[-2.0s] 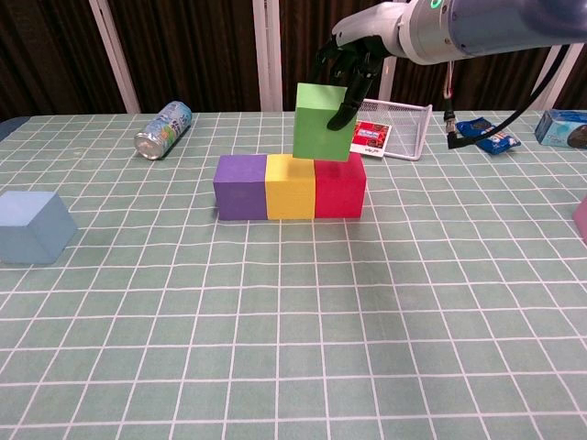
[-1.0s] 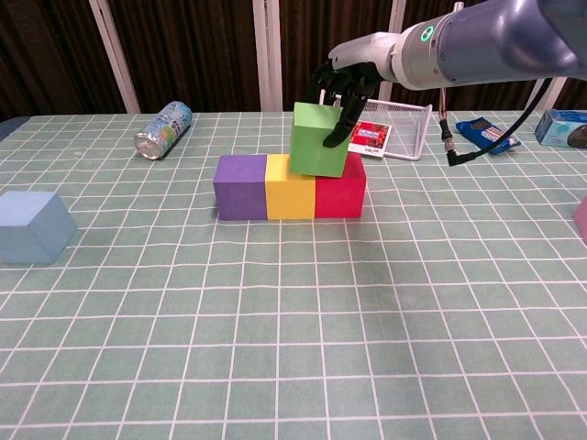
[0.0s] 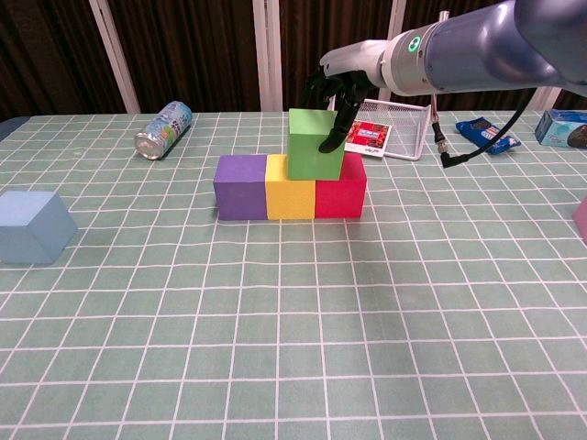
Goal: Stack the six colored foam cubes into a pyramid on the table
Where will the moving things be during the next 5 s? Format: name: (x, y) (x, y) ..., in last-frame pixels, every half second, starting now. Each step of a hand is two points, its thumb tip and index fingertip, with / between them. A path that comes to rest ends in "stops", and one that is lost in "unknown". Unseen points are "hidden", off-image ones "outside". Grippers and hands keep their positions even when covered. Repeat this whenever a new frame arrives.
left robot hand: outside outside outside outside outside outside outside outside (0, 234)/(0, 167) (0, 242)/(21, 183) (0, 241)/(24, 199)
right robot hand: (322, 150)/(323, 115) (322, 150)/(323, 115) (323, 153)/(320, 110) (327, 149)/(318, 97) (395, 128)/(378, 59) (548, 139)/(527, 52) outside outside outside outside outside

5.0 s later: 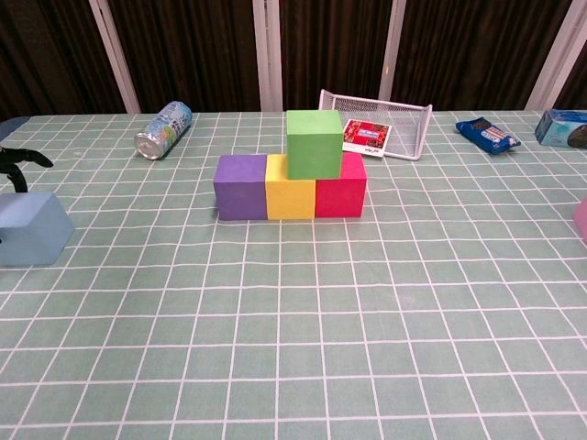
light blue foam cube: (28, 228) (29, 216) (70, 108) (170, 93) (218, 124) (222, 130) (247, 139) (256, 145) (260, 146) stops
left robot hand: (0, 241)/(24, 199) (6, 224)/(22, 186) (44, 114)/(60, 70) (151, 93)/(160, 57) (208, 124)/(214, 82) (215, 131)/(218, 88) (241, 139)/(242, 100) (251, 145)/(251, 107) (256, 146)/(256, 109) (258, 147)/(258, 109) (256, 150)/(259, 101)

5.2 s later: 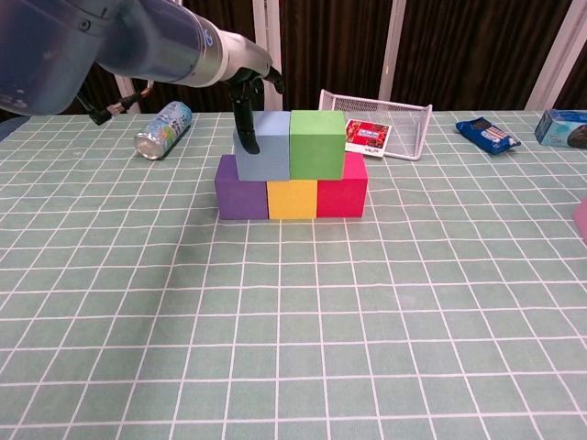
left robot hand: (255, 152)/(260, 97) (236, 147)/(246, 88) (192, 142)/(207, 88) (153, 161)/(172, 106) (146, 192)/(165, 135) (140, 223)/(158, 167) (161, 238)/(177, 185) (176, 243)/(191, 191) (178, 243)/(193, 191) (182, 244)/(196, 191) (185, 244)/(199, 191)

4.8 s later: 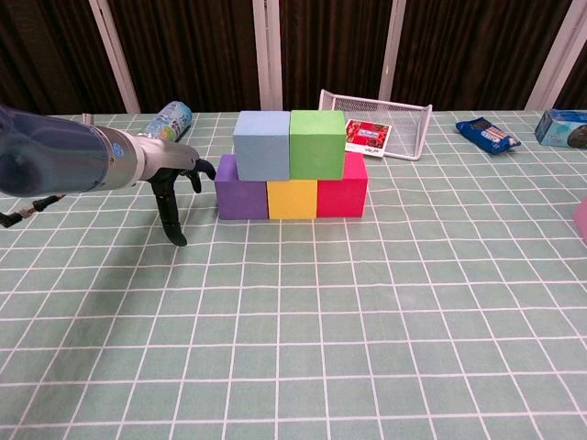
pink foam cube: (585, 220) (585, 220) (585, 220) (585, 220) (585, 220) (585, 220) (585, 220) (585, 219) (585, 206) (576, 131) (504, 52)
left robot hand: (183, 245)/(198, 192) (185, 243)/(199, 190) (168, 233)/(185, 177) (112, 187)/(128, 114) (43, 141)/(44, 26) outside outside outside outside outside outside

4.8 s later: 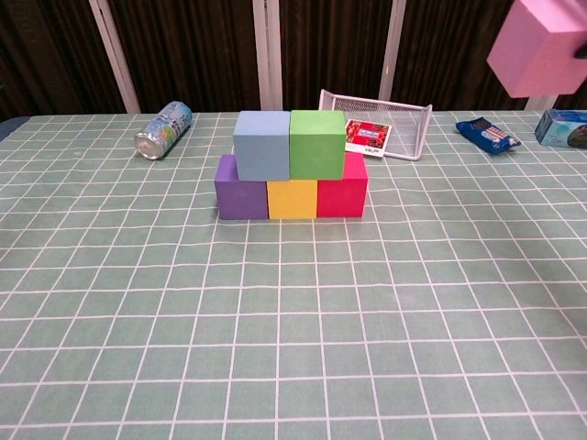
pink foam cube: (545, 48) (442, 58) (354, 74) (314, 67) (311, 79) (307, 90) (301, 96) (297, 92) (293, 93) stops
right robot hand: (576, 55)/(555, 14) (462, 63)/(454, 26) (361, 78)/(365, 42) (322, 72)/(323, 36) (319, 84)/(320, 48) (315, 94)/(315, 57) (309, 99)/(310, 62) (304, 96)/(306, 60) (299, 97)/(302, 61) stops

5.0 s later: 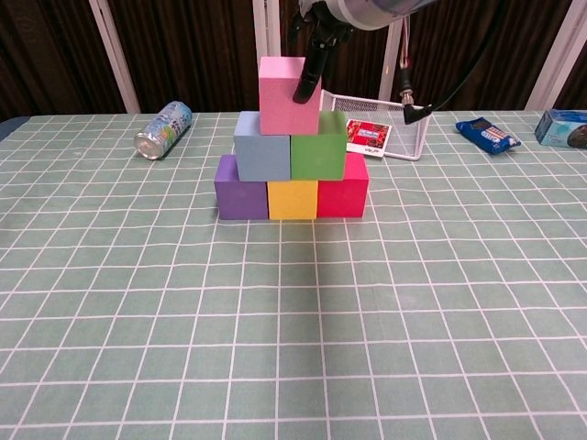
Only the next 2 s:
right robot hand: (298, 101)/(300, 64) (299, 99)/(297, 53) (318, 103)/(312, 41) (478, 99)/(466, 16) outside

